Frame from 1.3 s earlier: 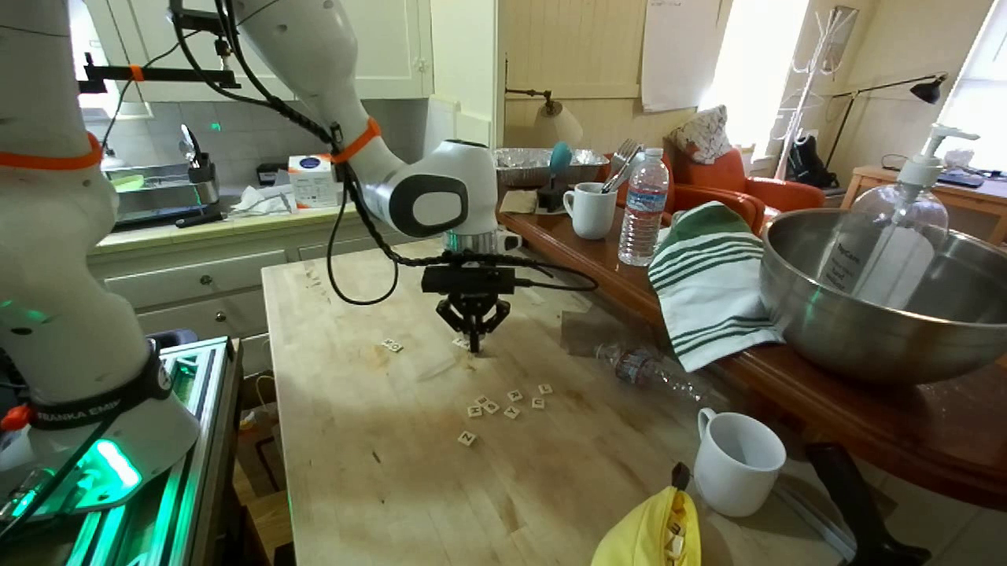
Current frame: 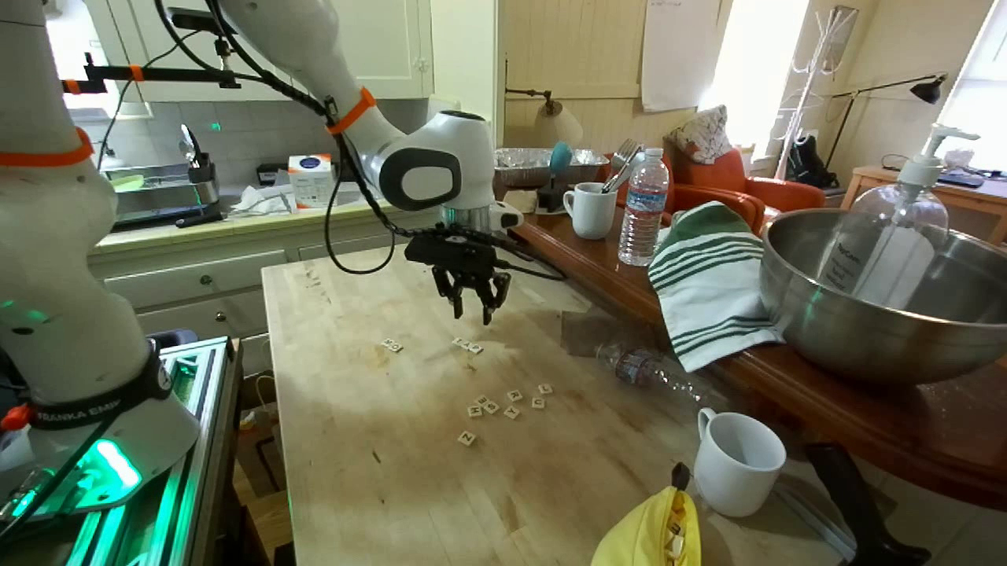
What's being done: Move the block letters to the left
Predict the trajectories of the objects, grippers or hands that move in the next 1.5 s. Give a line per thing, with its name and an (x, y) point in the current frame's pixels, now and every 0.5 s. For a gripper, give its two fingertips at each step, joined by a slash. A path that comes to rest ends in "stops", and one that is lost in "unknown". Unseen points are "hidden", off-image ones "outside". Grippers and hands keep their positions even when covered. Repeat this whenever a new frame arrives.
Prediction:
gripper: (487, 322)/(461, 317) (483, 317)/(447, 302) (481, 312)/(449, 295) (483, 309)/(450, 292)

